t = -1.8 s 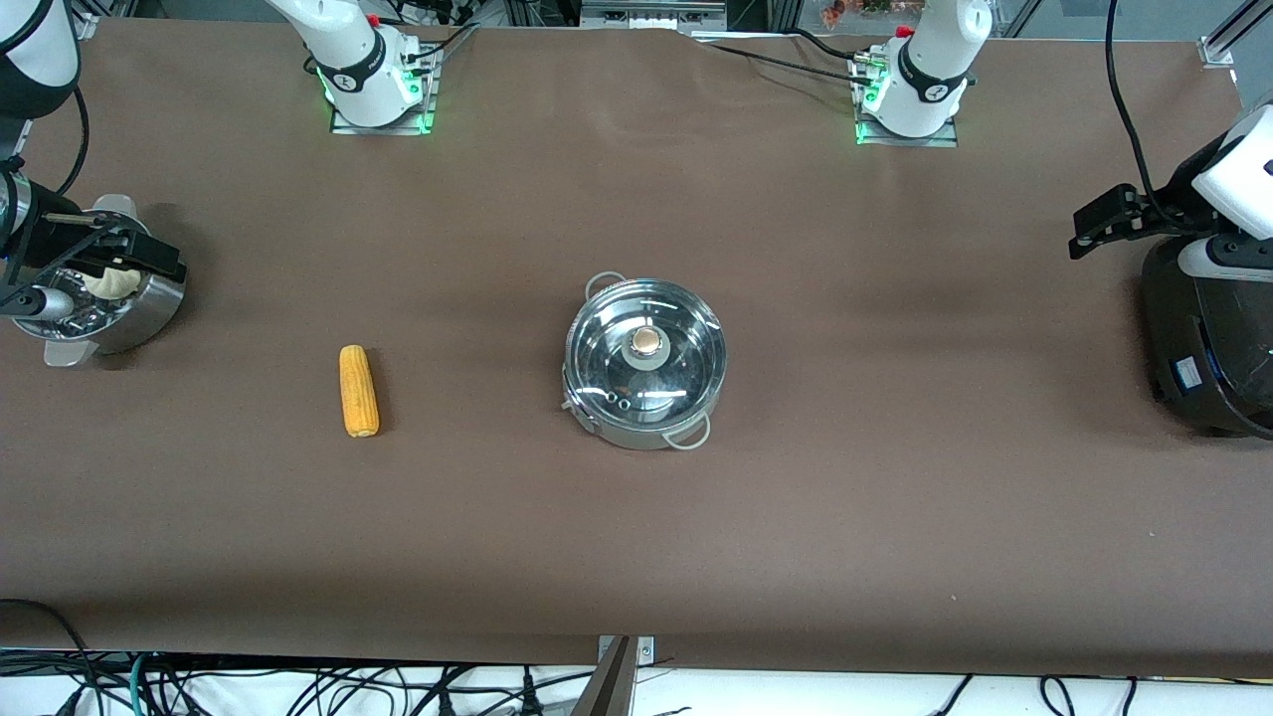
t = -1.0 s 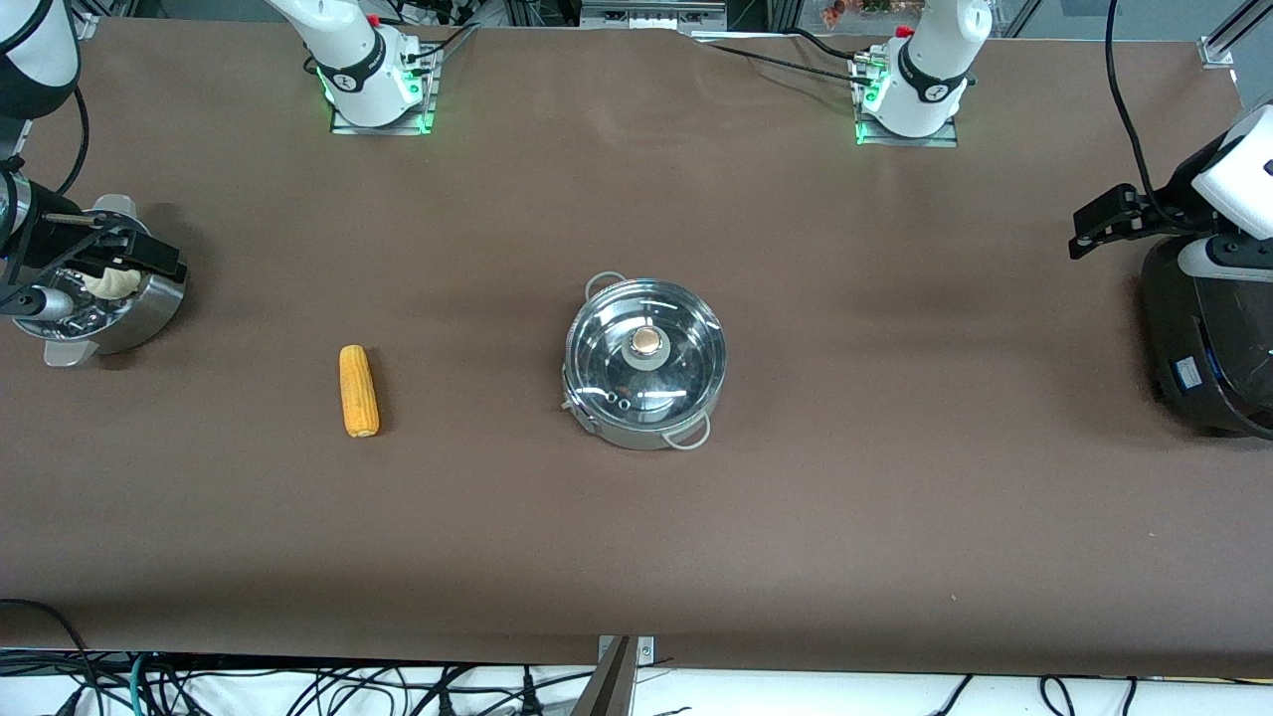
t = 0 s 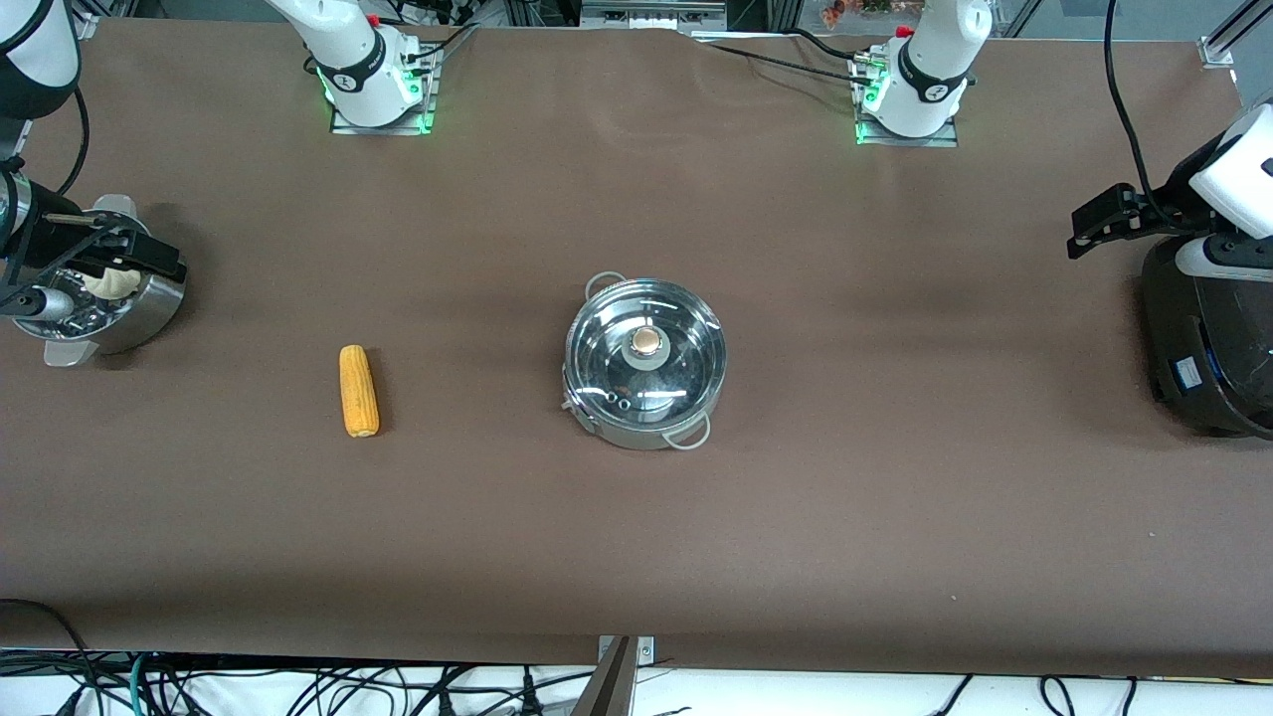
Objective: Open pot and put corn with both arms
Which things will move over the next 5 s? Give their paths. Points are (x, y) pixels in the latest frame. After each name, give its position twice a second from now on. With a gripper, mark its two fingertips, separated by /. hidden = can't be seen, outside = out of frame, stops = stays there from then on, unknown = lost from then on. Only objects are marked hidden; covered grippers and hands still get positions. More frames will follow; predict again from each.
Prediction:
glass pot lid with knob: (644, 352) (644, 352) (644, 352) (644, 352) (644, 352) (644, 352) (644, 352) (644, 352) (644, 352) (650, 343) (681, 322)
robot's left gripper: (1073, 250)/(1156, 257) (1020, 245)/(1101, 258) (876, 272)/(948, 295) (718, 316)/(789, 324) (633, 330)/(697, 329) (613, 348)/(672, 348) (610, 346)/(670, 346) (610, 343)/(664, 344) (628, 346)/(660, 346) (631, 337)/(663, 337) (655, 294)/(691, 293)
robot's right gripper: (106, 271)/(179, 276) (106, 271)/(179, 276) (111, 274)/(184, 279) (135, 294)/(204, 298) (202, 346)/(262, 349) (275, 396)/(333, 395) (299, 415)/(354, 409) (325, 410)/(377, 403) (330, 408)/(382, 396) stops

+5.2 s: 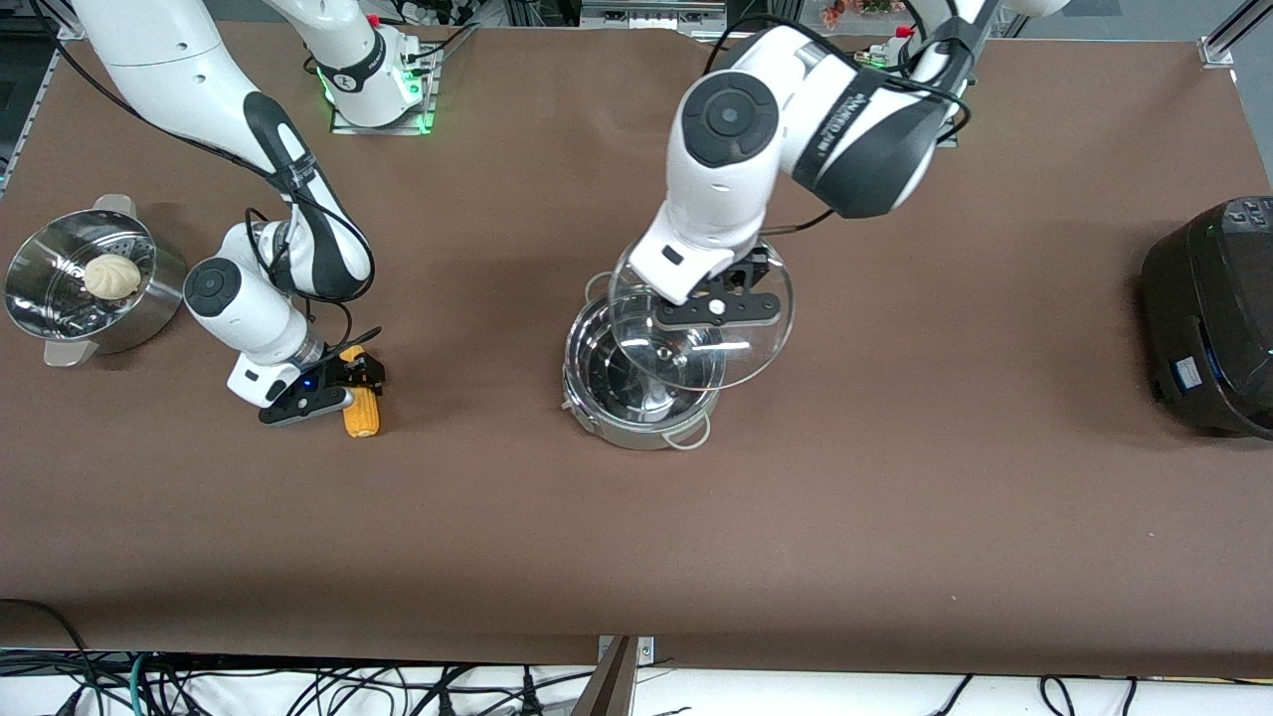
yellow corn cob: (358, 392) (358, 392) (358, 392) (360, 394) (360, 394) (331, 361) (369, 334) (467, 305) (561, 289) (618, 301) (634, 329)
glass pot lid with knob: (700, 312) (810, 320) (888, 346) (907, 364) (928, 368) stops
robot's left gripper: (682, 293)/(718, 292) (786, 307)/(823, 311) (875, 338)/(910, 347) (894, 355)/(925, 365) (917, 357)/(945, 366) (923, 357)/(951, 366) (915, 352)/(968, 369) (917, 349)/(972, 367) (936, 316)/(998, 330) (989, 282)/(1064, 296) (1056, 272)/(1142, 283)
robot's right gripper: (324, 406)/(375, 391) (325, 406)/(375, 391) (337, 406)/(378, 394) (350, 406)/(372, 399) (352, 406)/(370, 400) (320, 373)/(340, 367) (355, 352)/(376, 348) (453, 316)/(476, 315) (549, 298)/(571, 300) (613, 306)/(633, 309) (629, 338)/(649, 341)

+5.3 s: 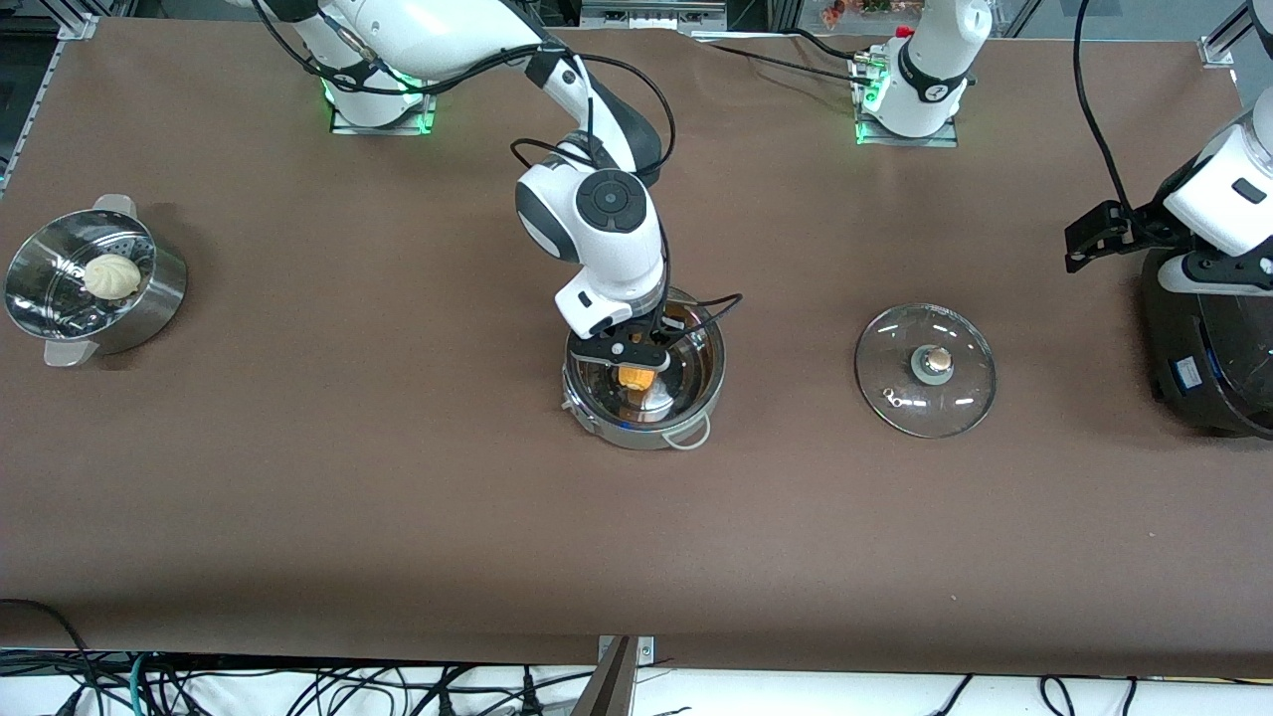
robot's left gripper: (1072, 264)/(1158, 268) (1054, 256)/(1133, 256) (1059, 254)/(1136, 253) (1053, 247)/(1130, 246) (1051, 245)/(1130, 245) (1051, 245)/(1129, 245) (1055, 244)/(1135, 244) (1054, 252)/(1134, 254) (1060, 253)/(1141, 254) stops
robot's right gripper: (631, 347)/(651, 350) (633, 354)/(652, 357) (627, 353)/(658, 357) (611, 352)/(667, 359) (550, 361)/(612, 367) (347, 368)/(422, 373) (168, 379)/(245, 377) (90, 341)/(166, 345) (120, 342)/(191, 345) (89, 318)/(164, 320) (65, 296)/(145, 298)

